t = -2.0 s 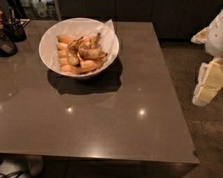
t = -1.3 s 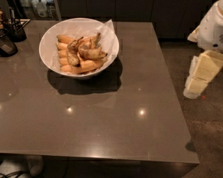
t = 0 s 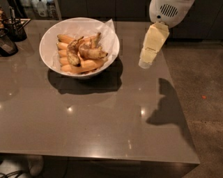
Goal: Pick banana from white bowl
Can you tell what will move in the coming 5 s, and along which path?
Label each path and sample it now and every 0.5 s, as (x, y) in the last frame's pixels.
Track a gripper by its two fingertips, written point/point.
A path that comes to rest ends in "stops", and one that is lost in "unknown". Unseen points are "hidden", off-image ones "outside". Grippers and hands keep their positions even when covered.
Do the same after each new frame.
robot gripper: (144, 66)/(154, 23) (133, 65)/(143, 23) (128, 66)/(137, 24) (124, 66)/(134, 25) (106, 61)/(117, 23) (103, 58)/(113, 22) (93, 52)/(104, 20) (87, 48)/(98, 20) (84, 47)/(95, 24) (80, 47)/(93, 30) (77, 47)/(92, 34)

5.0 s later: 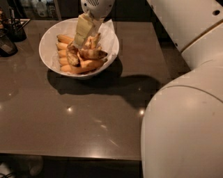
brown-spotted banana: (91, 52) (91, 52) (91, 52) (91, 52) (91, 52) (91, 52) (92, 51) (91, 49) (92, 43) (93, 38) (92, 38)
robot gripper: (77, 47)/(92, 34) (80, 50)/(95, 40) (82, 53)/(96, 42) (81, 54)/(96, 44) (81, 56)/(96, 46) (82, 57)/(95, 47) (85, 58)/(92, 48) (85, 55)/(93, 46) (87, 50)/(94, 41) (88, 46)/(95, 37) (86, 46)/(94, 37)

